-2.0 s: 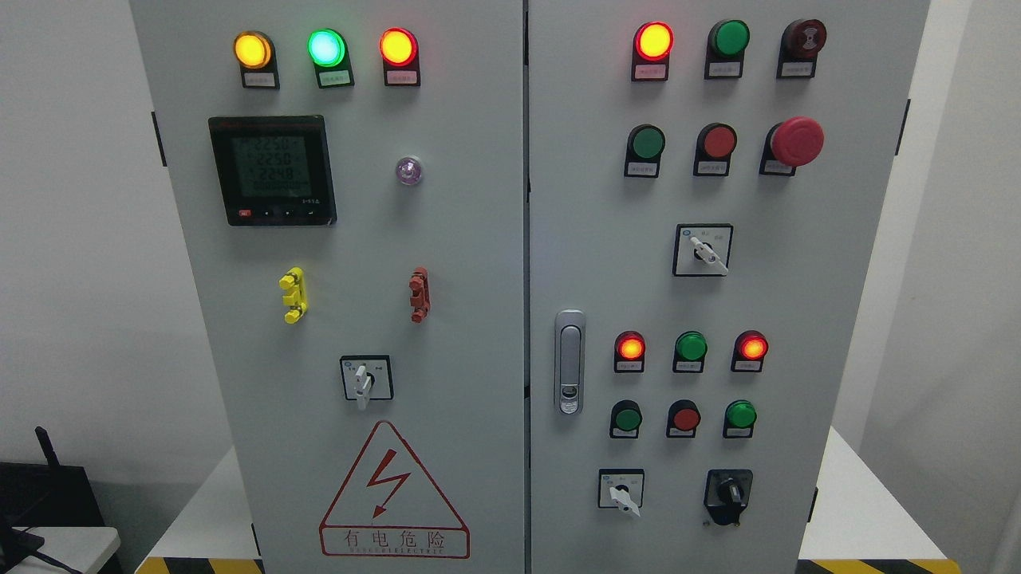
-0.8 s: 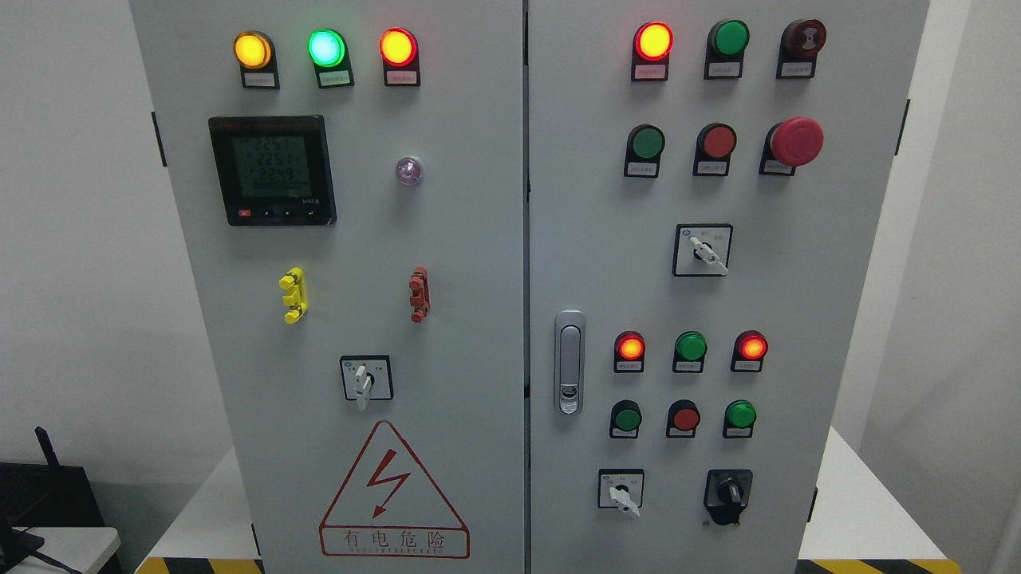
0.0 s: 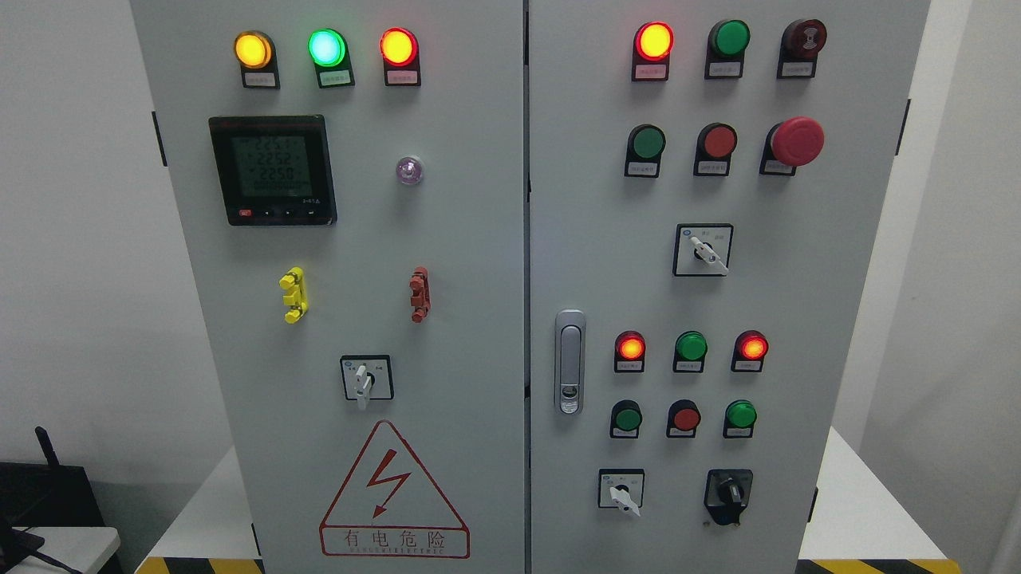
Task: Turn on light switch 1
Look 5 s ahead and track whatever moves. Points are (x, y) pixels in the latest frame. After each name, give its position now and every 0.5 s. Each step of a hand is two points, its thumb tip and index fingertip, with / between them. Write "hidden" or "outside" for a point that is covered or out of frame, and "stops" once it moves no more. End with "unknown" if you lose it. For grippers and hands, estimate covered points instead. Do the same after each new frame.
gray robot hand: outside outside outside outside outside (243, 548)/(233, 537) (321, 486)/(309, 472) (345, 453)/(329, 451) (348, 442)/(333, 446) (349, 426)/(335, 437) (354, 411)/(341, 426)

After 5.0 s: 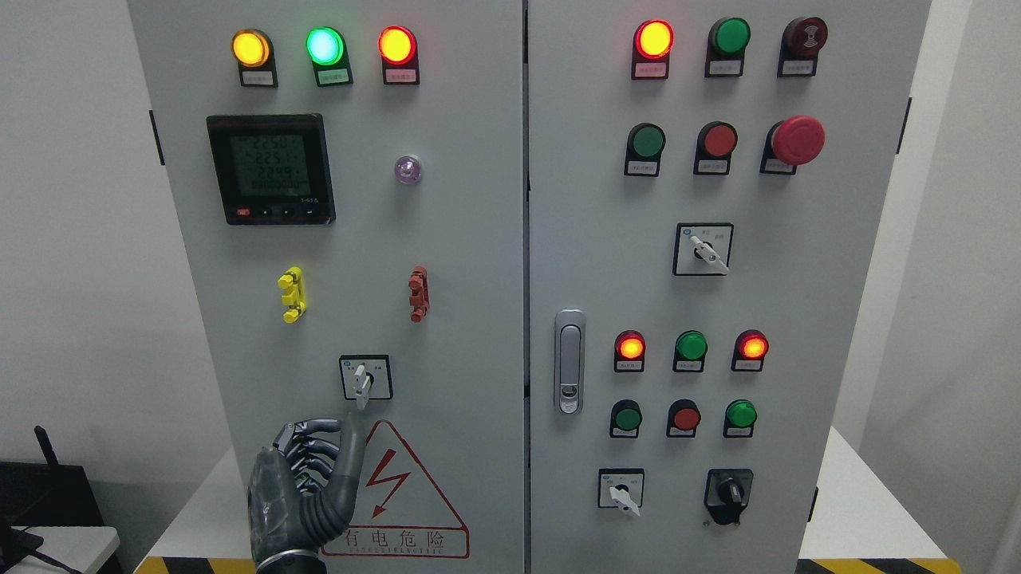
gray robot hand: (354, 411)/(341, 426) (360, 400)/(347, 413) (365, 394)/(349, 403) (368, 390)/(351, 401) (371, 385)/(353, 399) (375, 381)/(356, 395) stops

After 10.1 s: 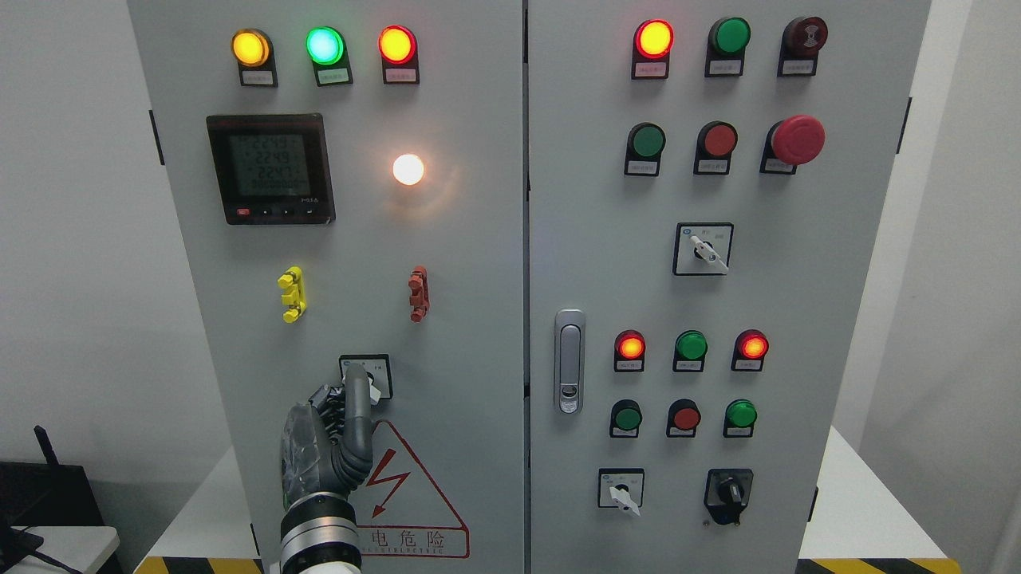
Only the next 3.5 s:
gray robot hand: (356, 368)/(361, 394) (356, 371)/(359, 395) (349, 383)/(345, 407) (349, 455)/(367, 470) outside outside outside outside

